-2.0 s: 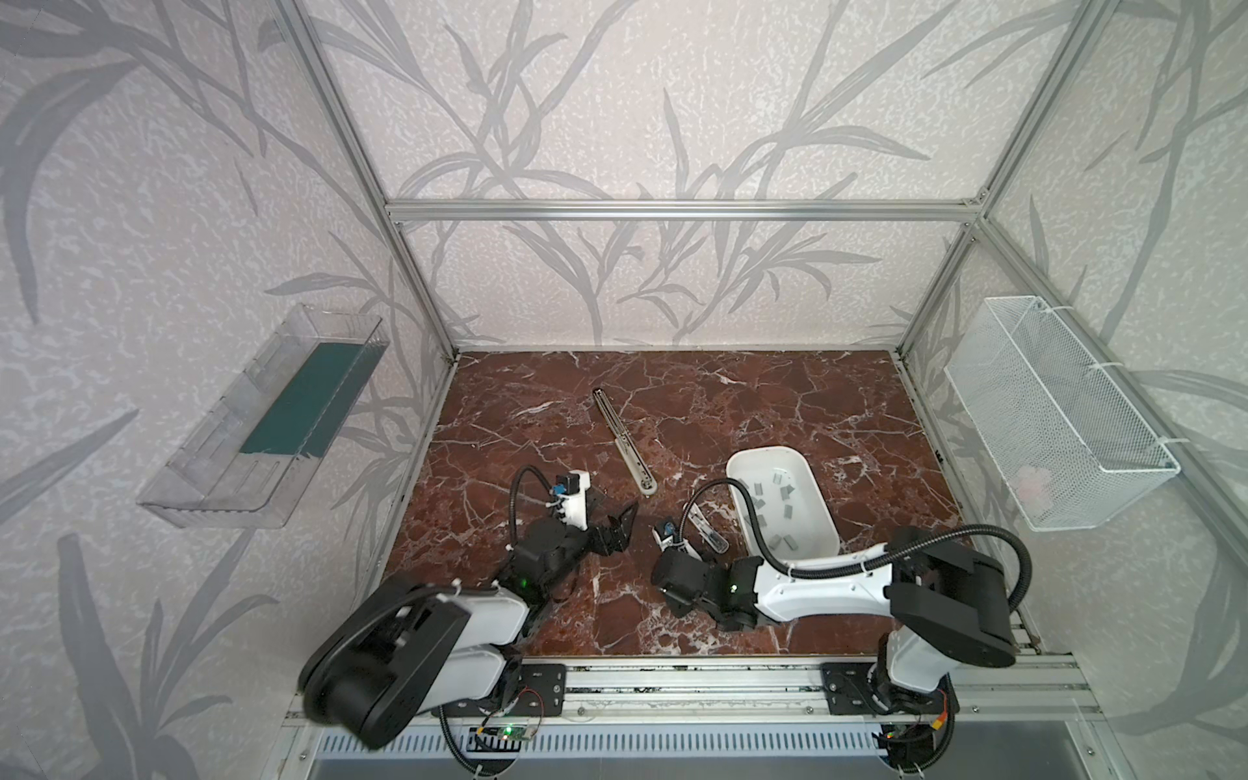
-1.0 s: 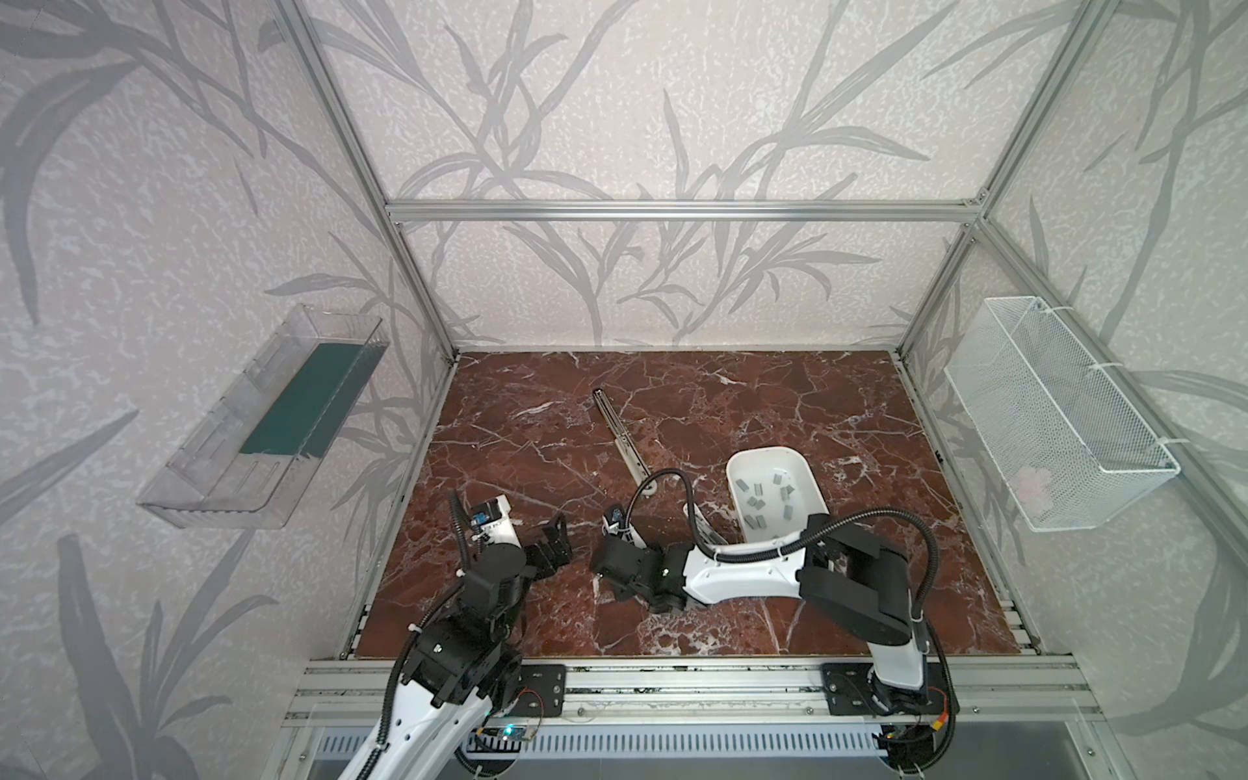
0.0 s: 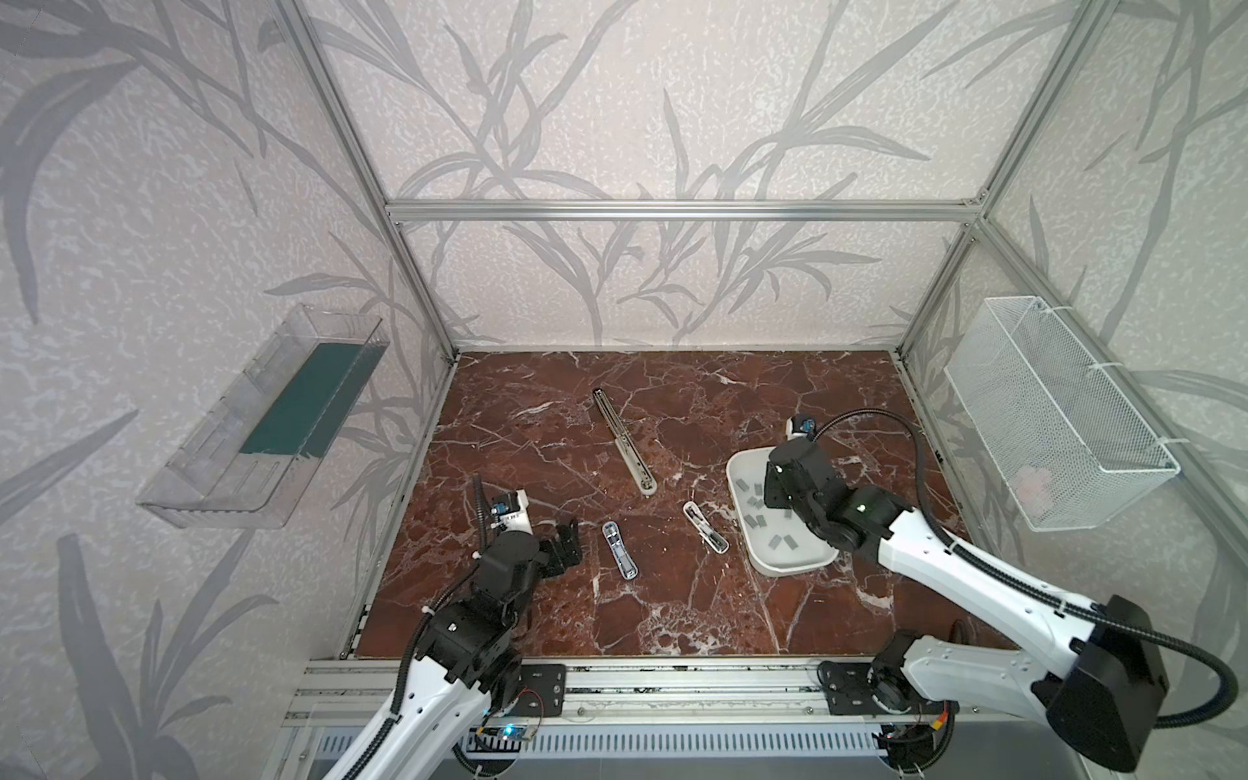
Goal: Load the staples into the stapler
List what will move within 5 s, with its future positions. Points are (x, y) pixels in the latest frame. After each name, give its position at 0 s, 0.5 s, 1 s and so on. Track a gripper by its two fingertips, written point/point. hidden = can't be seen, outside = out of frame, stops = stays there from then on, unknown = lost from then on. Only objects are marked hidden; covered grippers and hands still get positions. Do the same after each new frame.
robot's right gripper: (767, 470)/(793, 470) (755, 473)/(772, 473) (735, 472)/(749, 470) (737, 478)/(747, 477) (742, 479)/(748, 479) (743, 483)/(750, 483) (738, 484)/(750, 483) (743, 485)/(750, 484) (741, 482)/(750, 481) stops

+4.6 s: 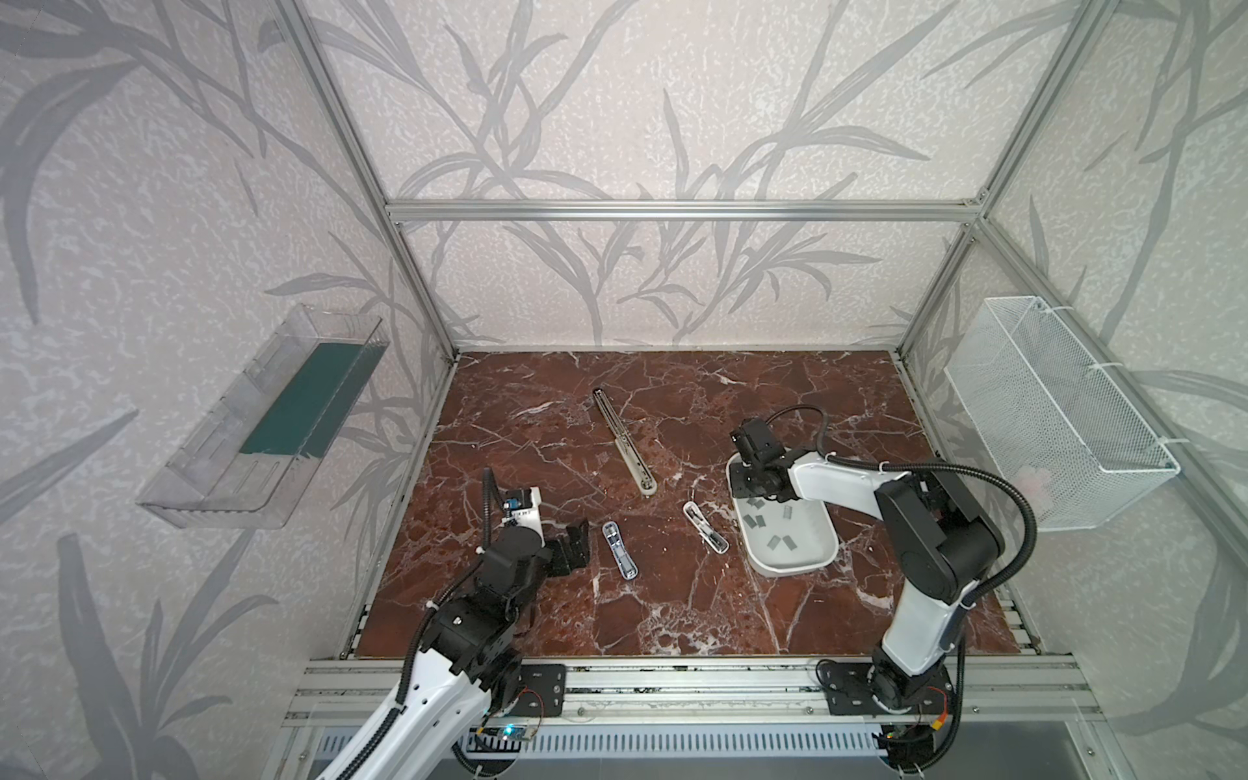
robot's left gripper: (538, 527)/(586, 522) (538, 527)/(586, 522) (538, 527)/(587, 522) (539, 527)/(587, 522) (540, 525)/(588, 519) (573, 506)/(616, 501) (568, 519)/(607, 513) (589, 519)/(625, 515) (664, 503)/(698, 505) (668, 499)/(703, 500) (625, 487)/(665, 488)
robot's right gripper: (742, 481)/(748, 480) (736, 475)/(746, 475) (735, 479)/(743, 478) (736, 482)/(742, 481) (743, 485)/(749, 485) (704, 486)/(710, 484) (700, 537)/(706, 535) (724, 540)/(730, 538) (722, 528)/(728, 526) (729, 522)/(736, 520) (705, 523)/(712, 519)

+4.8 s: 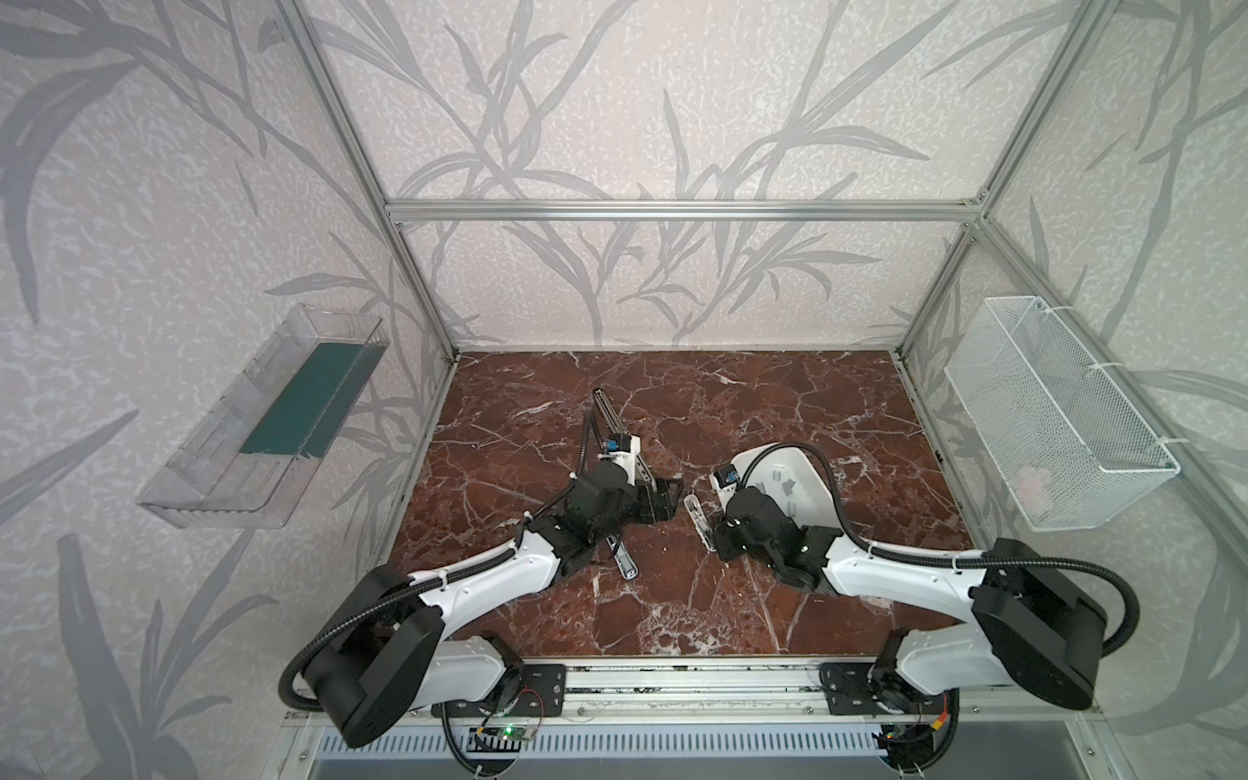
robot's left gripper: (646, 483)/(682, 484) (563, 515)/(610, 512) (543, 547)/(591, 542) stops

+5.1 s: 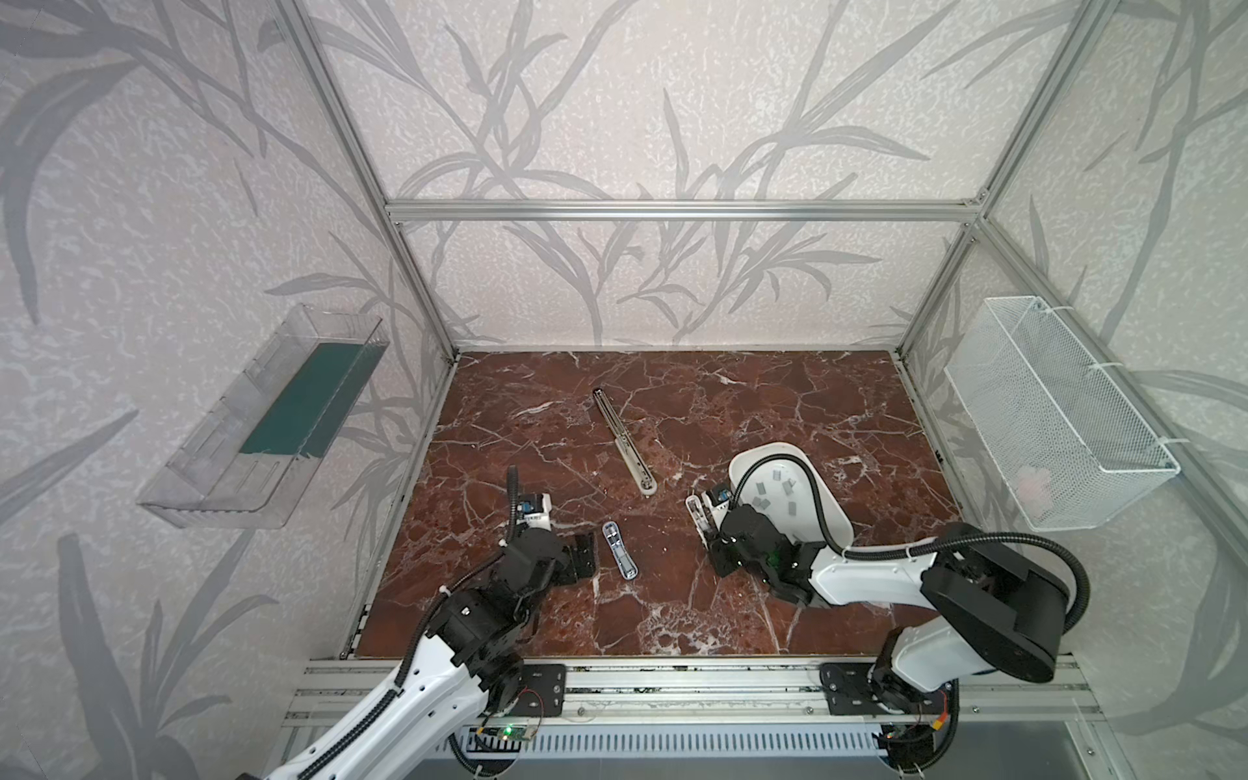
robot's left gripper: (543, 540)/(591, 534) (543, 540)/(591, 534) (543, 540)/(592, 534) (544, 542)/(593, 536) (544, 541)/(593, 536) (545, 541)/(594, 536) (546, 542)/(594, 537) (547, 541)/(595, 537) (544, 540)/(593, 534) (559, 469)/(611, 468) (566, 458)/(616, 457)
robot's right gripper: (704, 534)/(711, 530) (703, 538)/(717, 530) (714, 529)/(721, 527) (714, 532)/(717, 531) (713, 533)/(717, 532) (710, 535)/(715, 533) (704, 533)/(709, 531) (707, 527)/(717, 524) (738, 503)/(758, 499) (783, 478)/(803, 480) (777, 479)/(796, 481)

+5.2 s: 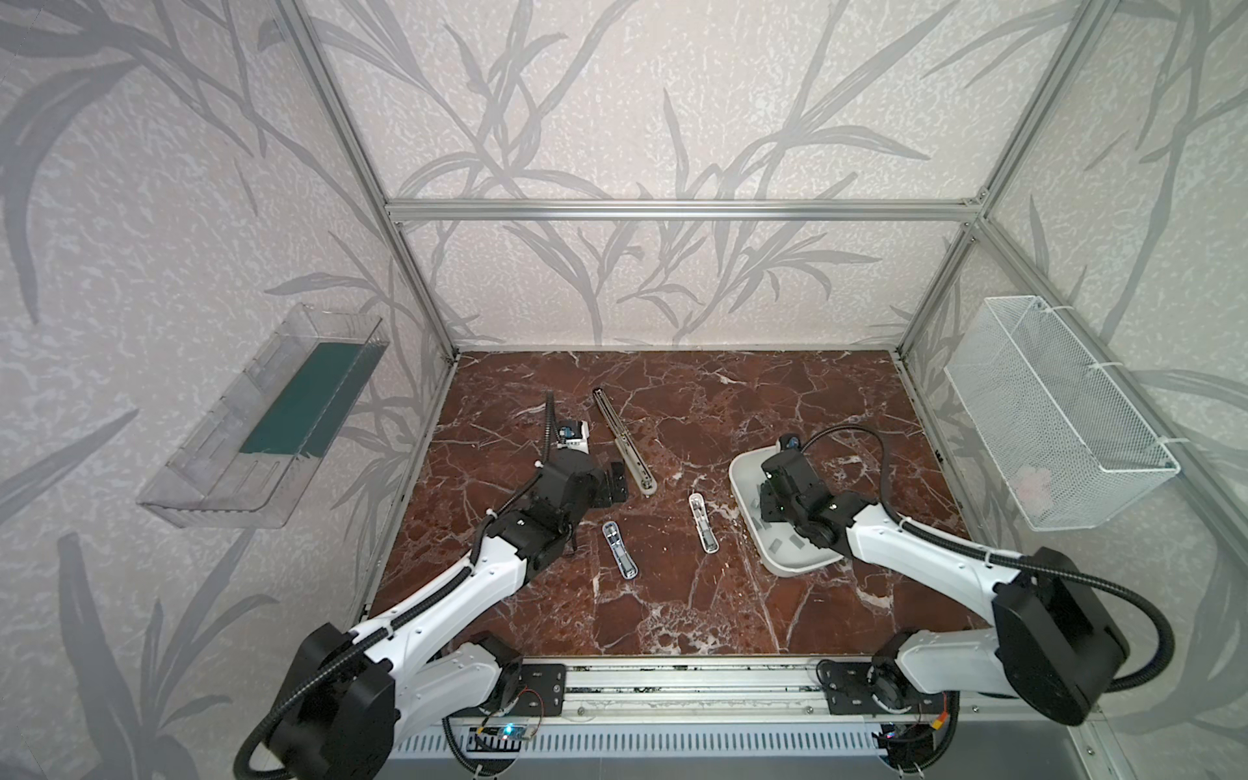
robot's left gripper: (573, 464)/(622, 462) (588, 450)/(636, 448) (602, 448)/(649, 449) (596, 460)/(642, 461) (593, 462)/(640, 463) (591, 461)/(639, 462) (591, 461)/(639, 462) (567, 466)/(613, 452) (530, 492)/(570, 467) (545, 496)/(587, 474) (524, 486)/(564, 462)
robot's right gripper: (769, 490)/(787, 490) (759, 491)/(774, 490) (776, 502)/(792, 505) (785, 510)/(802, 513) (785, 510)/(797, 513) (784, 506)/(795, 509) (787, 506)/(793, 507) (790, 482)/(795, 483) (746, 477)/(752, 476) (688, 494)/(695, 490) (637, 451)/(642, 448)

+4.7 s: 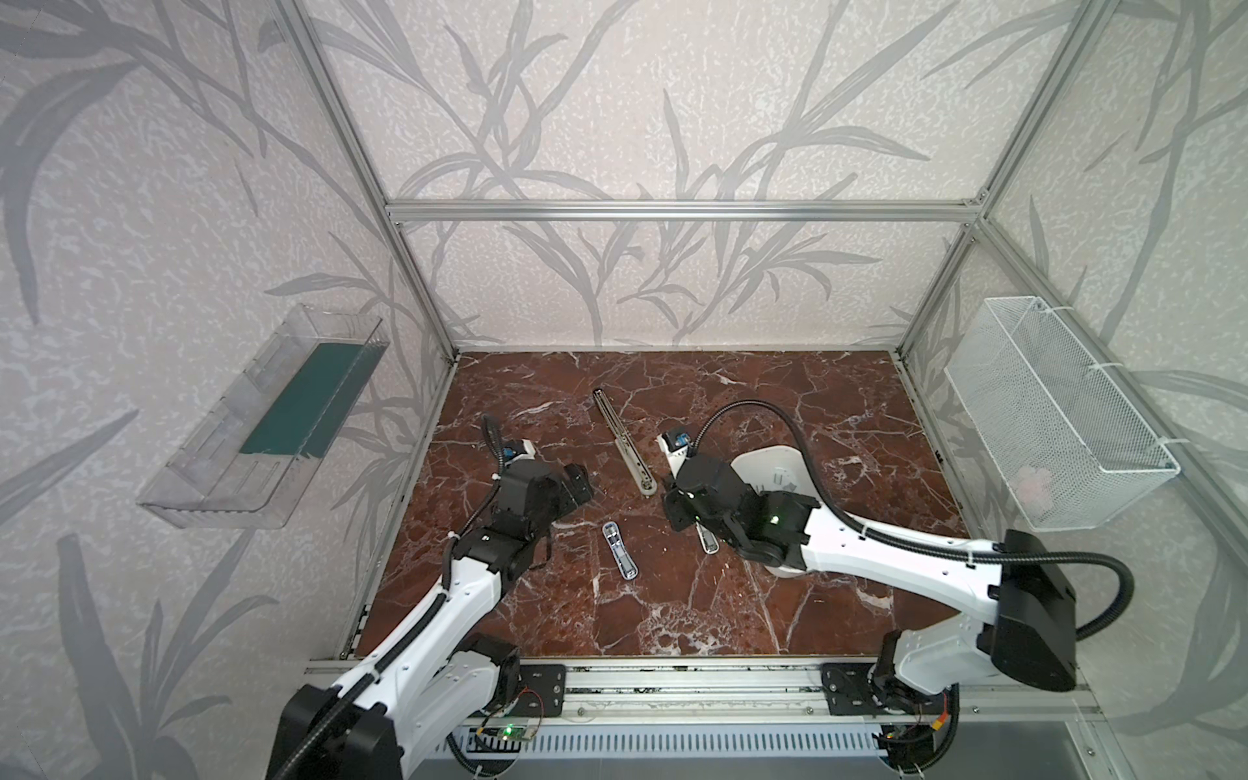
robot's right gripper: (663, 478)/(670, 474) (634, 450)/(639, 447) (643, 449)/(648, 446) (637, 454)/(641, 452) (633, 461)/(637, 458) stops

